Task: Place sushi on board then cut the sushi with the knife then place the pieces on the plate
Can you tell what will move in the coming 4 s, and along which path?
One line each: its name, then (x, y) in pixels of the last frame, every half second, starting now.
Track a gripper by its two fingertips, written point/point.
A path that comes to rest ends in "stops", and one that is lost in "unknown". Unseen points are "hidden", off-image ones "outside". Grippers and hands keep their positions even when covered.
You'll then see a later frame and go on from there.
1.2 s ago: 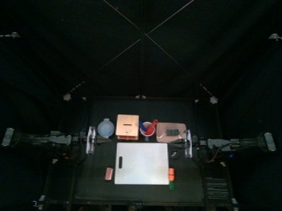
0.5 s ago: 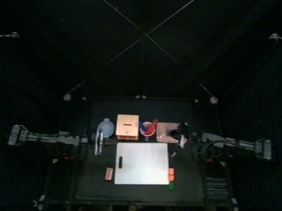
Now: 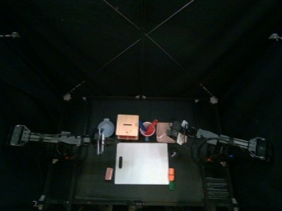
dark green sushi roll: (173, 132) (173, 132) (173, 132) (173, 132) (173, 133) (170, 135) (166, 139) (158, 147) (151, 155)
robot's right gripper: (167, 135)/(169, 129) (169, 135)/(171, 126) (170, 136)/(171, 127) (169, 137)/(170, 128) (169, 136)/(170, 129) (168, 136)/(170, 129) (164, 142)/(167, 137) (157, 151)/(161, 146) (148, 156)/(153, 153)

